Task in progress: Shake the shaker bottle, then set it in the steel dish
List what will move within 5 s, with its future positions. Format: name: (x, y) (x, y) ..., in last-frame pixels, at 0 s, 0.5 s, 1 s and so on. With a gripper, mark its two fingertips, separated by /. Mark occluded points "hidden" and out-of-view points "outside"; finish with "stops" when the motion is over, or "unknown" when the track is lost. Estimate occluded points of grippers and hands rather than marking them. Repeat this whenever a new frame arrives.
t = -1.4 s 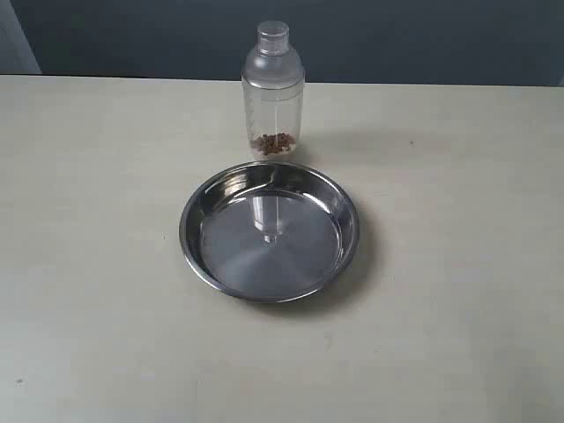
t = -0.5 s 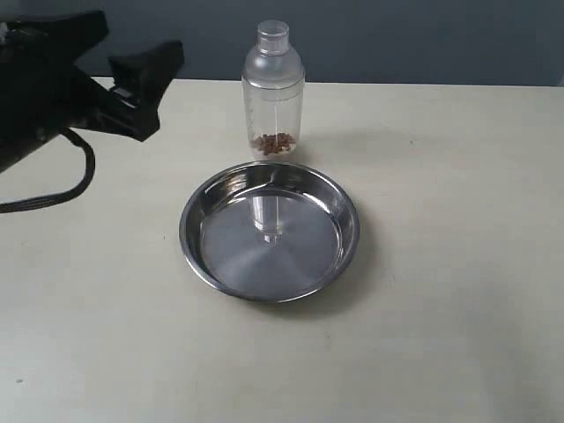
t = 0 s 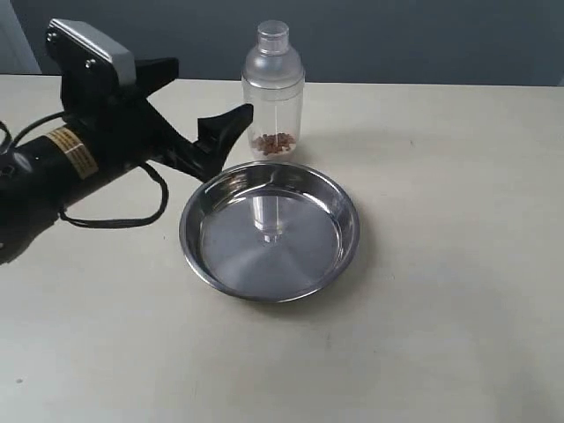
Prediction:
clear plastic shaker bottle: (273, 94) (274, 94) (274, 94) (274, 94) (274, 94) (274, 94) (276, 93) (278, 92) (281, 93) stops
robot's left gripper: (180, 61)/(251, 106) (227, 82)/(287, 116) (243, 80)/(299, 108) (245, 80)/(301, 107) (242, 98)/(296, 119) (259, 79)/(311, 104) (265, 82)/(316, 103) (270, 85)/(313, 103) (285, 91)/(325, 113) (284, 90)/(324, 109) (282, 91)/(323, 102)

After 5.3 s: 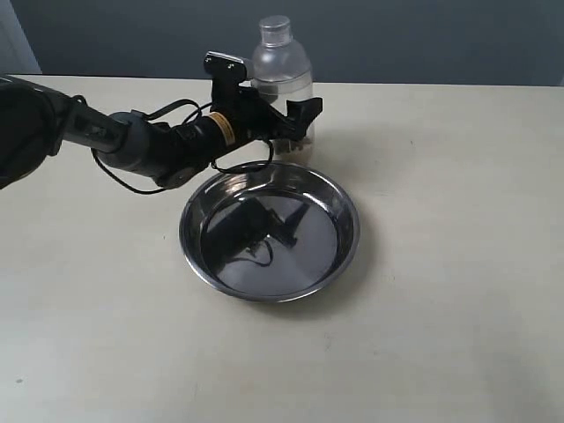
clear plastic shaker bottle: (285, 93) (271, 90) (258, 87) (247, 92) (240, 109) (218, 106) (225, 110) (221, 117) (218, 122) (233, 120) (255, 130)
robot's left gripper: (281, 91)/(322, 103) (274, 86)/(317, 105) (253, 17)/(305, 44) (223, 83)/(282, 112) (224, 97)/(288, 129) (215, 83)/(283, 108) (210, 101)/(277, 127) (216, 112)/(283, 138) (201, 111)/(269, 129) (227, 63)/(301, 94) (252, 72)/(324, 104)

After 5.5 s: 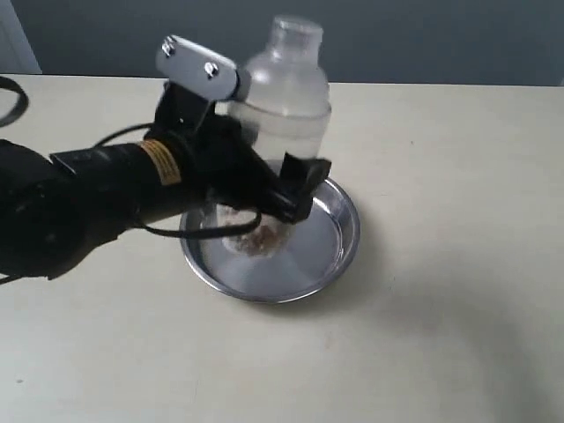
clear plastic shaker bottle: (276, 139) (272, 83) (256, 113) (252, 112) (257, 104) (266, 111) (260, 89) (256, 88) (260, 134) (259, 118) (273, 111)
robot's left gripper: (262, 129)/(328, 162) (242, 171)/(304, 199) (254, 58)/(329, 88) (244, 126)/(309, 149) (256, 107)/(321, 137) (260, 103)/(326, 128) (249, 70)/(318, 97) (253, 127)/(316, 153) (260, 78)/(328, 103) (250, 112)/(314, 141) (258, 117)/(321, 143)

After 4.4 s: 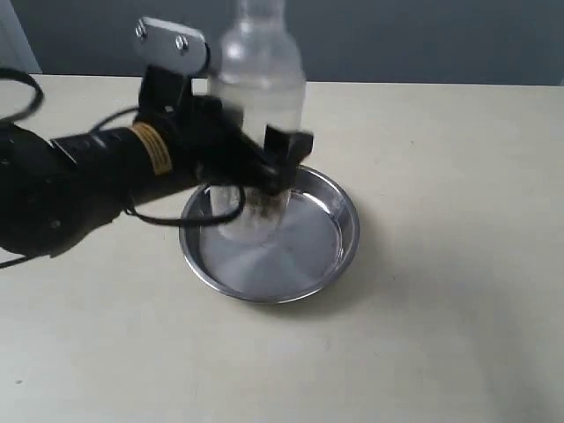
clear plastic shaker bottle: (256, 119) (270, 113) (278, 106) (254, 103) (217, 120) (239, 122) (263, 120) (275, 153) (279, 168) (276, 176) (268, 186)
robot's left gripper: (252, 113)/(317, 136) (257, 53)/(328, 80) (273, 79)/(338, 113) (246, 23)/(319, 56) (234, 123)/(296, 153) (224, 109)/(290, 130) (259, 110)/(321, 139) (269, 142)/(326, 170) (270, 151)/(326, 179) (265, 162)/(320, 189) (255, 175)/(310, 199)

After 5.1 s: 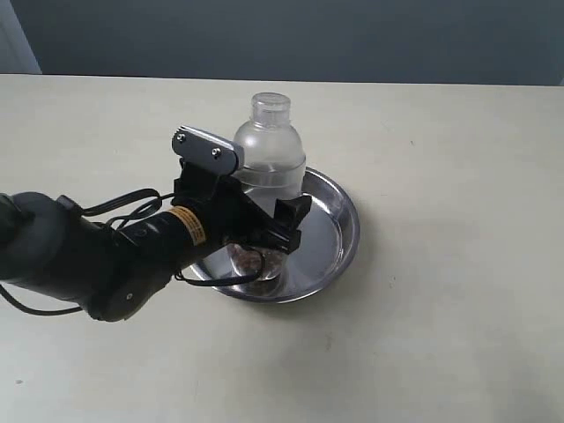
clear plastic shaker bottle: (266, 189) (266, 189) (267, 189) (267, 189) (263, 192) (259, 194) (256, 197) stops
robot's left gripper: (255, 175)/(310, 199) (254, 173)/(314, 200) (253, 166)/(319, 195) (247, 168)/(313, 195) (226, 172)/(294, 199) (232, 159)/(300, 189) (237, 151)/(305, 181) (235, 149)/(304, 182) (235, 148)/(304, 183) (233, 149)/(302, 183) (233, 153)/(301, 186)

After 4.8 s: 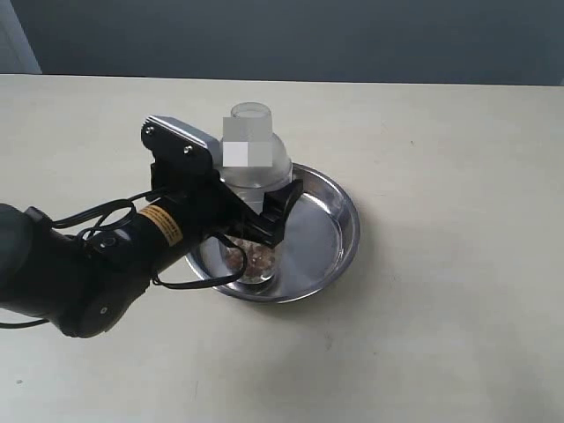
clear plastic shaker bottle: (253, 196) (253, 197) (252, 199) (250, 202) (244, 208) stops
robot's left gripper: (233, 149)/(302, 183) (233, 154)/(301, 186) (233, 158)/(301, 190) (233, 136)/(304, 171) (228, 113)/(303, 149) (221, 87)/(300, 126) (201, 64)/(206, 66) (141, 89)/(142, 90) outside outside outside

